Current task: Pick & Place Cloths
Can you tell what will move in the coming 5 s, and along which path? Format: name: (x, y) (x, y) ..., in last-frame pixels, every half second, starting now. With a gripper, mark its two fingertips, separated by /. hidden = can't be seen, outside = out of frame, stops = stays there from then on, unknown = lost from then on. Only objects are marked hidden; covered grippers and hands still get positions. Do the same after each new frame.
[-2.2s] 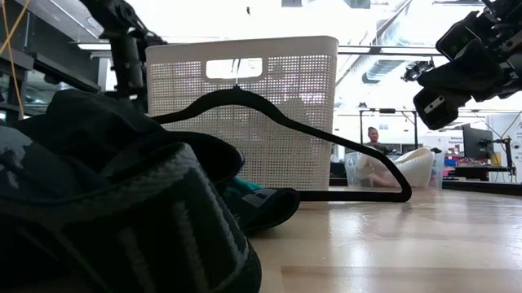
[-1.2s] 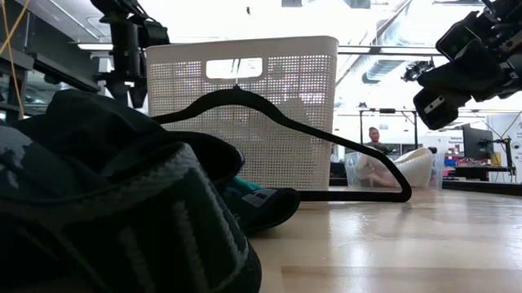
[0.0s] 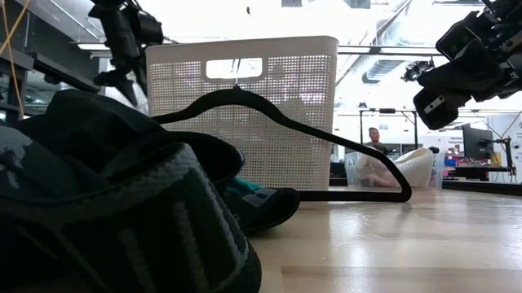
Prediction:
robot's left gripper: (135, 104)/(146, 98) (160, 102)/(171, 98) (171, 113)/(182, 111) (171, 119)/(182, 118) (170, 119)/(182, 118) (170, 121)/(181, 120) (172, 126)/(179, 125) (173, 117)/(173, 117) (144, 100)/(145, 100) (135, 125)/(135, 124) (142, 141)/(142, 141)

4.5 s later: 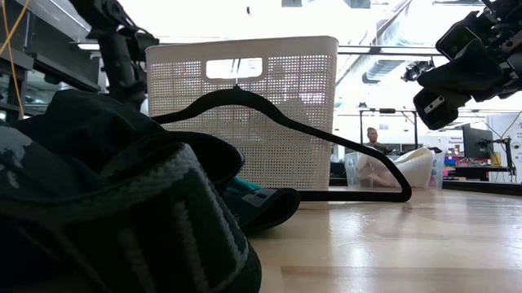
robot's left gripper: (135, 125)/(135, 124) (142, 141)/(142, 141) (141, 136)/(149, 135) (138, 121)/(152, 120) (137, 105)/(151, 104) (135, 85)/(148, 83) (140, 67)/(149, 61) (133, 41)/(135, 26) (114, 66)/(104, 42) (56, 72)/outside (69, 139)/outside

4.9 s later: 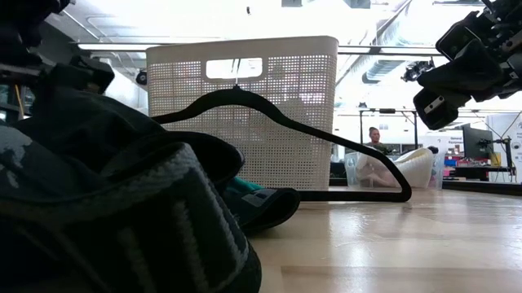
black garment: (122, 195) (122, 195) (111, 176) (101, 157) (90, 138) (114, 80) (176, 21) (117, 11) (174, 22) (167, 53) (163, 88)
teal cloth: (167, 194) (167, 194) hidden hidden hidden (99, 190) stops
robot's left gripper: (66, 132)/outside (65, 161)/outside (31, 172)/(27, 172) (49, 83)/(49, 82) outside outside outside outside outside outside (167, 22)/(167, 22)

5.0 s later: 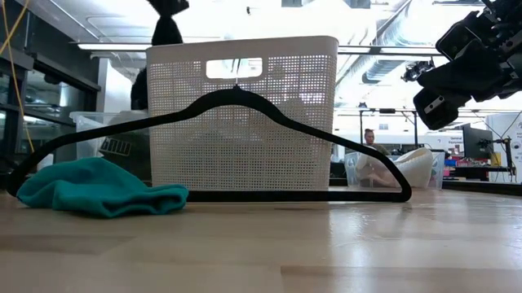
black garment: (163, 88) (153, 113) (145, 119) (145, 122) (146, 120) (146, 118) (145, 120) (145, 120) (137, 130) stops
robot's left gripper: (167, 22)/(167, 22) (154, 70)/(154, 70) (112, 97)/(112, 97) (131, 109)/(131, 109) (131, 95)/(134, 92) (144, 71)/(147, 69) (158, 72)/(163, 73) (157, 104)/(161, 106) (133, 123)/(137, 124) (137, 141)/(141, 142) (142, 130)/(146, 131)

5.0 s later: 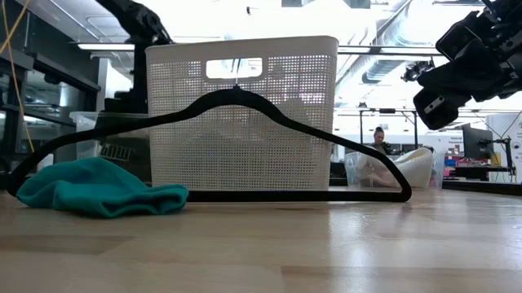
black garment: (137, 132) (135, 130) (135, 130) (135, 130) (137, 134) (141, 142) (145, 147) (142, 150) (145, 150) stops
robot's left gripper: (142, 130)/(146, 131) (141, 103)/(145, 103) (122, 79)/(126, 78) (110, 98)/(113, 97) (124, 102)/(128, 104) (137, 122)/(142, 123) (140, 140)/(145, 141) (135, 150)/(140, 149) (143, 154)/(149, 153) (145, 140)/(151, 138) (142, 119)/(147, 117)

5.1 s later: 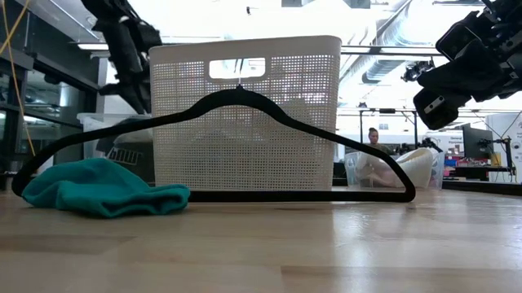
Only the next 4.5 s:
teal cloth: (103, 190) (103, 190) (103, 190) (103, 190) (103, 190) (102, 192) (102, 193) (88, 196) (65, 199) (64, 198)
black clothes hanger: (220, 148) (220, 148) (220, 148) (220, 148) (220, 148) (224, 148) (231, 148) (255, 156) (273, 169) (272, 169)
robot's left gripper: (143, 114)/(148, 112) (140, 81)/(144, 78) (149, 45)/(151, 39) (144, 27)/(141, 19) (129, 36)/(119, 26) (138, 101)/(120, 95) (139, 147)/(98, 144) (121, 173)/(75, 172) (105, 177)/(81, 176) (80, 175)/(79, 175)

